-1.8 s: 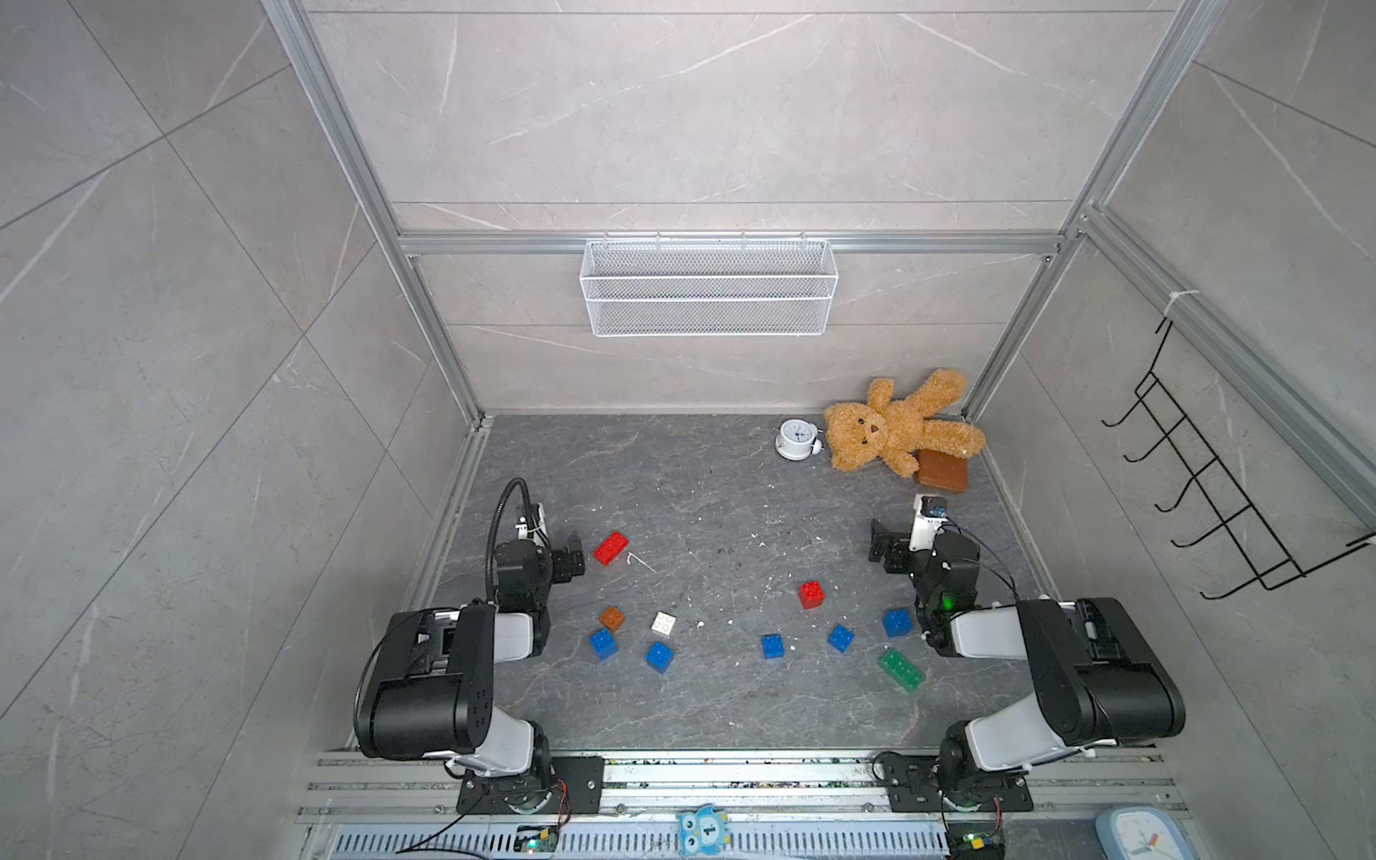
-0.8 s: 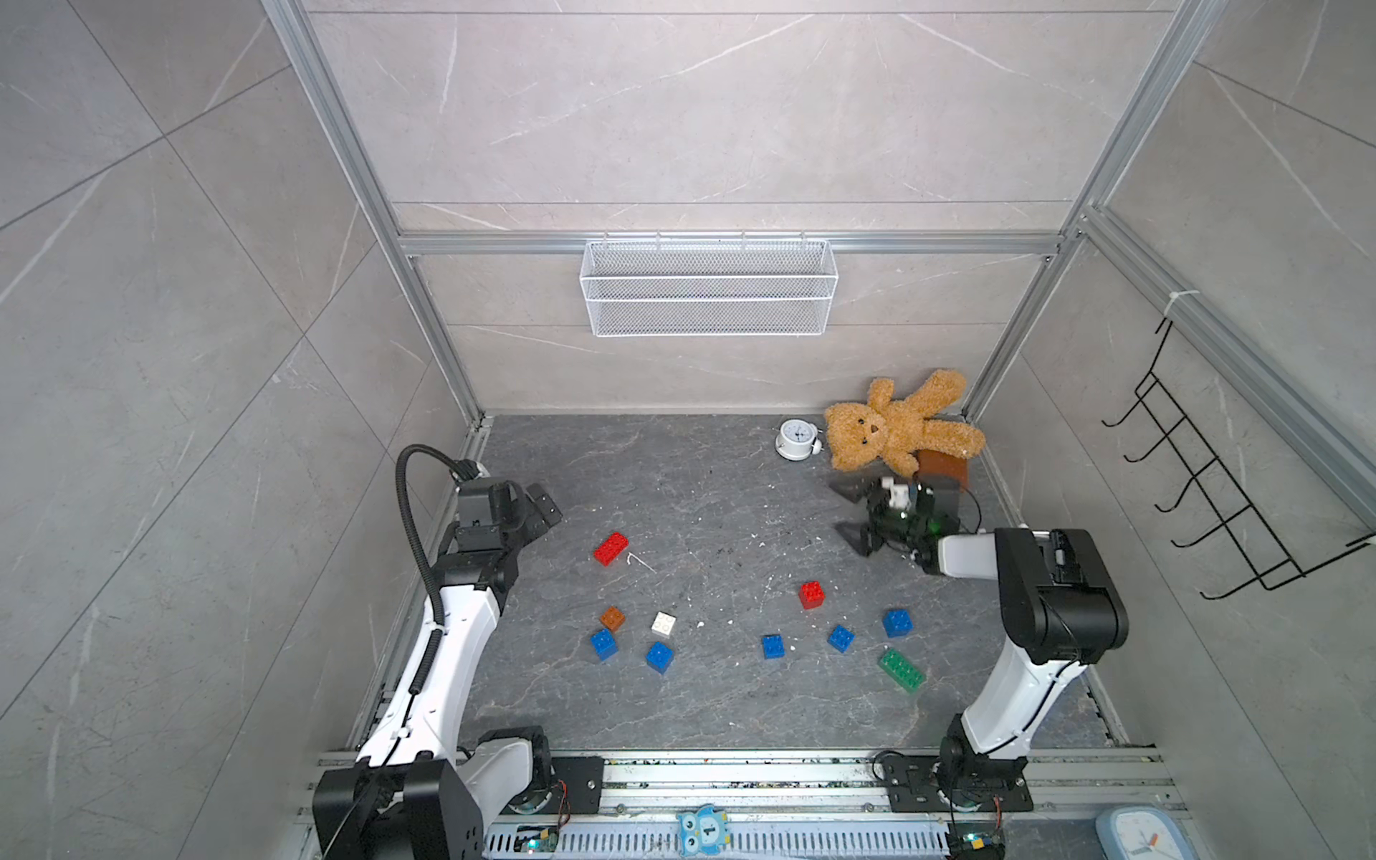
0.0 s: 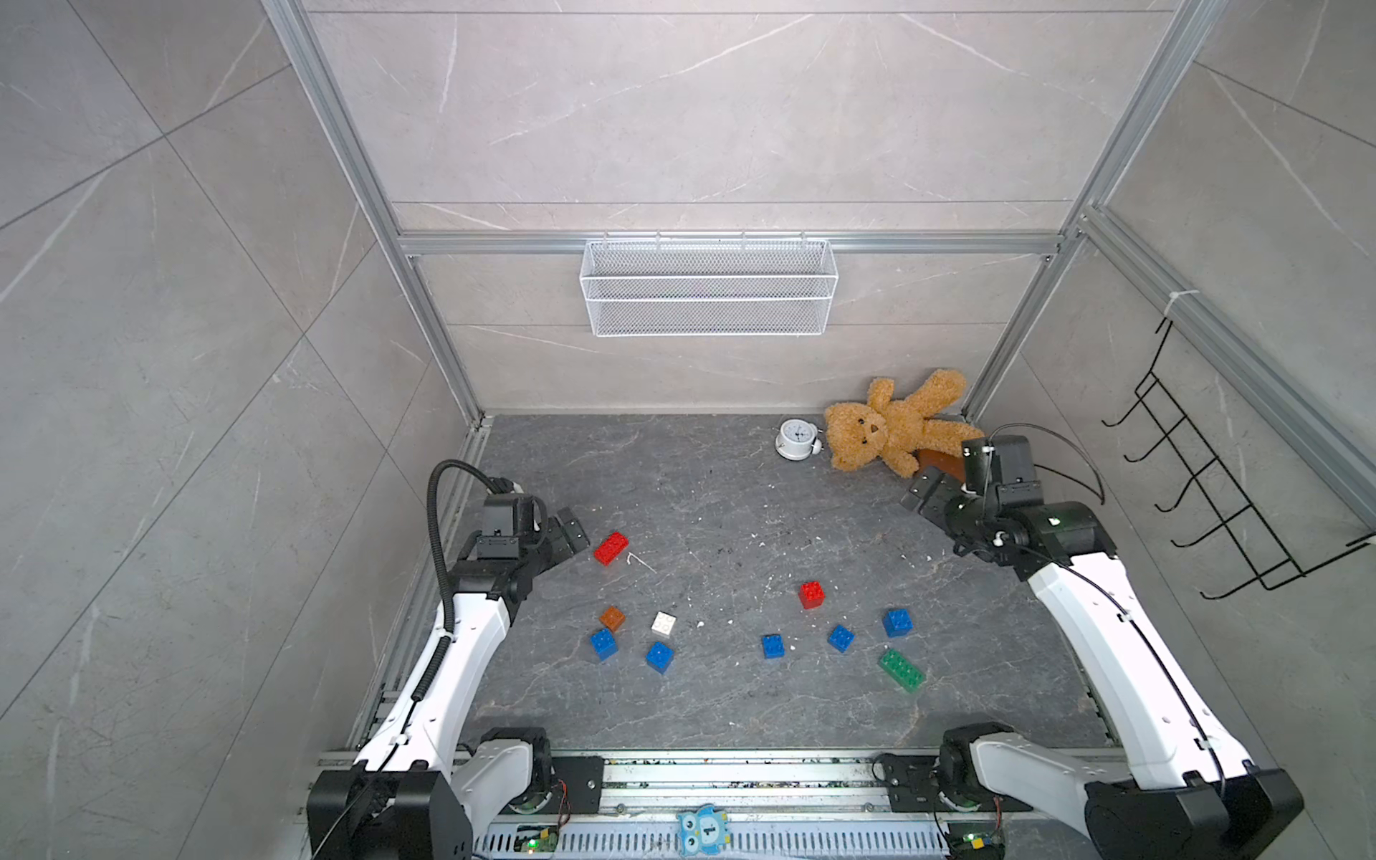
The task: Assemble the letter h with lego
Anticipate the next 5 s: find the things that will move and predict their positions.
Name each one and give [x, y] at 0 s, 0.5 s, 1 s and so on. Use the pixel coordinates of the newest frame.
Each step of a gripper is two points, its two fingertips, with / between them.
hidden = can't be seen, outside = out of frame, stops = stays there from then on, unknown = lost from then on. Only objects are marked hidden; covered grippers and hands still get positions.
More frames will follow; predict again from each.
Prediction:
blue square lego brick: [602, 643] [602, 643] [602, 643] [602, 643] [602, 643] [602, 643] [603, 635] [617, 600] [643, 587] stops
robot's left gripper: [529, 551]/[578, 524] [548, 567]/[597, 540] [577, 601]/[629, 578] [569, 660]/[614, 631] [578, 659]/[617, 633] [585, 658]/[615, 639] [596, 648]/[604, 644] [613, 599]/[628, 594] [639, 587]/[654, 584] [641, 588]/[665, 584] [600, 551]/[649, 537]
robot's right gripper: [909, 489]/[962, 524] [881, 541]/[936, 569] [817, 592]/[875, 600] [762, 633]/[819, 623] [737, 641]/[793, 625] [731, 643]/[787, 625] [731, 643]/[787, 624] [733, 643]/[789, 624] [731, 658]/[785, 636] [720, 679]/[771, 649] [680, 690]/[717, 657]

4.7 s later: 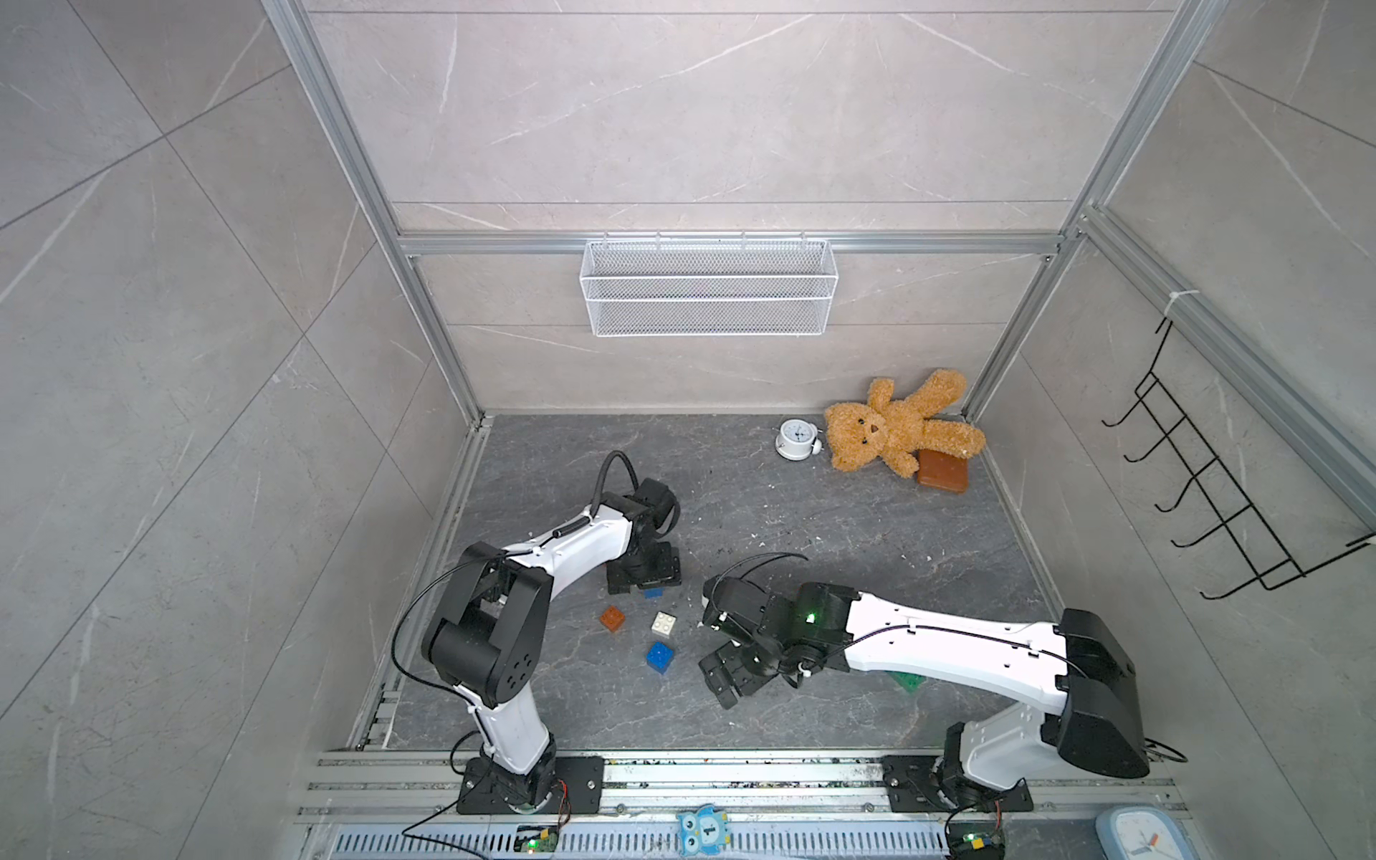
robot's left gripper: [631, 588]/[672, 582] [568, 557]/[616, 536] [552, 593]/[599, 567] [549, 596]/[596, 569] [549, 599]/[595, 573] [549, 599]/[596, 574] [554, 595]/[601, 571] [557, 593]/[603, 571] [561, 591]/[607, 569] stops
robot's right gripper: [709, 685]/[758, 650] [660, 689]/[693, 657] [653, 681]/[677, 656] [643, 669]/[667, 644] [649, 668]/[665, 652] [656, 651]/[672, 638] [676, 562]/[694, 556] [682, 574]/[699, 569] [685, 570]/[702, 568] [687, 579]/[705, 576] [688, 581]/[705, 579]

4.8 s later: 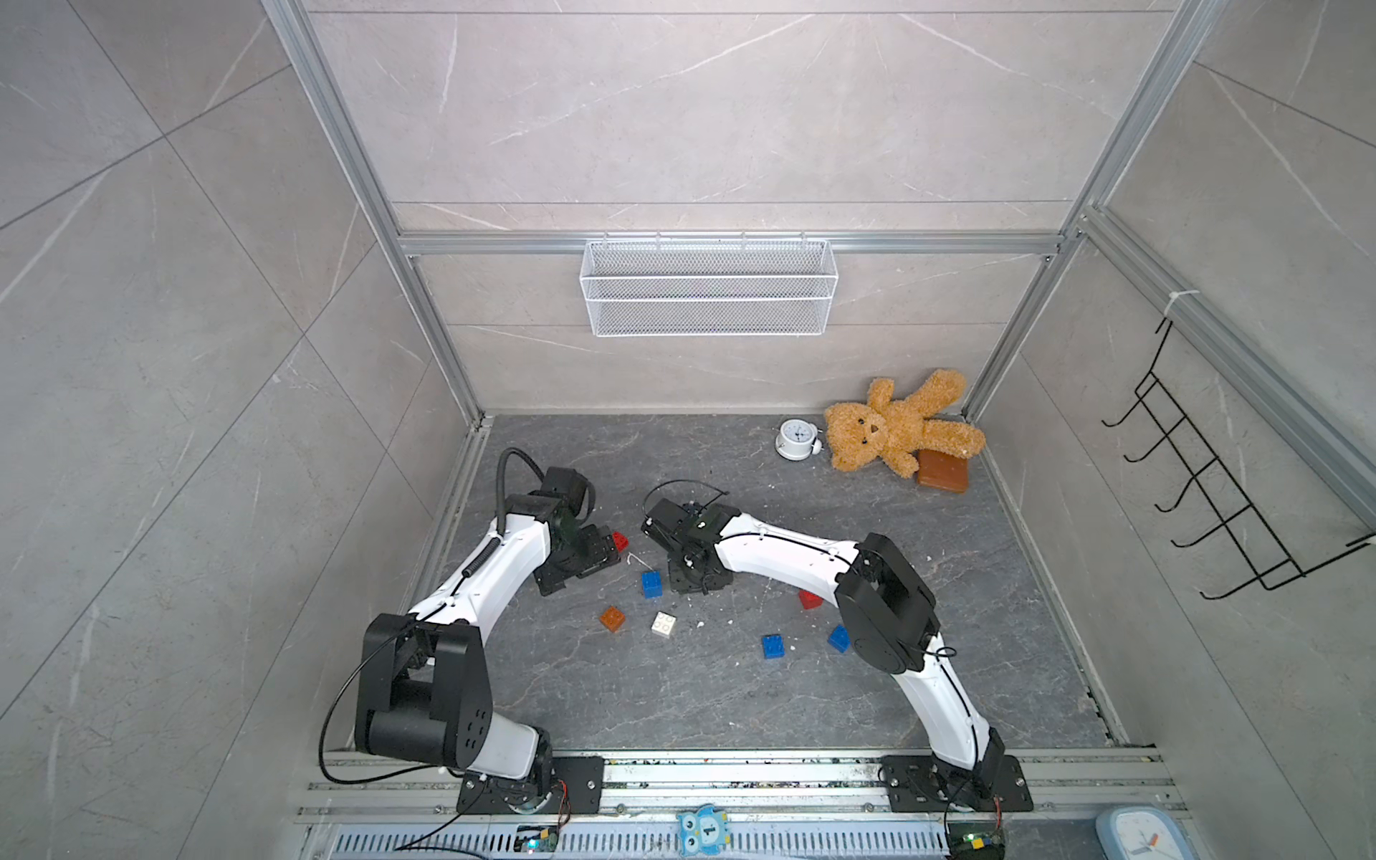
robot's left gripper: [566, 583]/[612, 561] [568, 581]/[614, 560] [571, 568]/[619, 544] [580, 556]/[625, 529] [590, 556]/[630, 525] [602, 557]/[638, 530] [603, 557]/[637, 532] stops
robot's right gripper: [688, 581]/[705, 579] [685, 581]/[707, 579] [671, 572]/[721, 568] [679, 558]/[734, 554] [694, 577]/[749, 569] [691, 582]/[745, 573] [690, 583]/[744, 574] stops

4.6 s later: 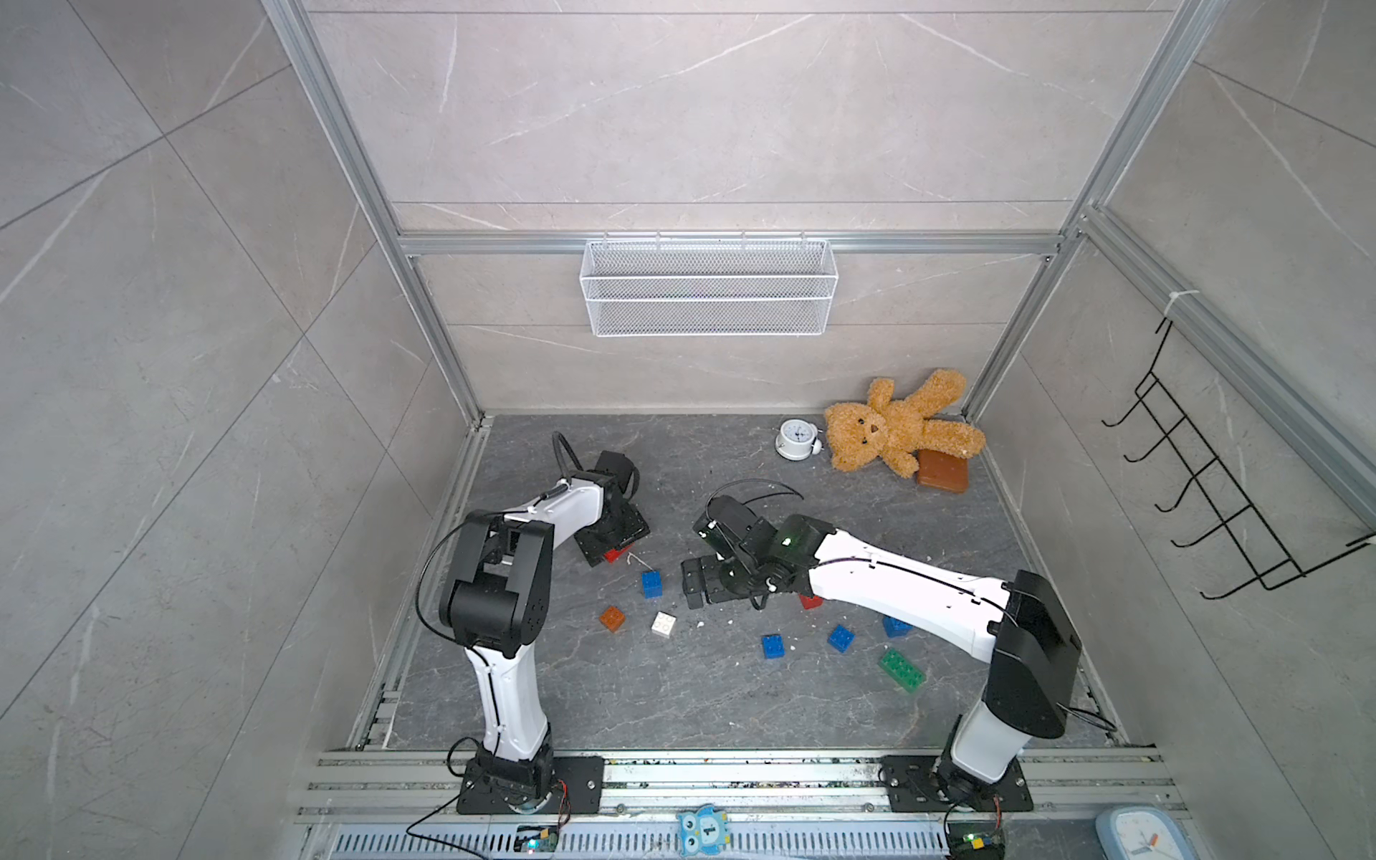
robot's left gripper: [605, 559]/[638, 538] [604, 561]/[638, 541] [602, 561]/[639, 539] [600, 560]/[635, 537] [601, 559]/[631, 539] [602, 557]/[630, 541] [594, 561]/[626, 548] [609, 577]/[645, 567] [640, 581]/[676, 574] stops
robot's right gripper: [685, 589]/[739, 579] [683, 594]/[737, 583] [682, 601]/[735, 589] [680, 603]/[734, 590] [679, 607]/[732, 593] [676, 602]/[730, 588] [691, 591]/[746, 578] [716, 610]/[771, 599] [726, 611]/[781, 602] stops

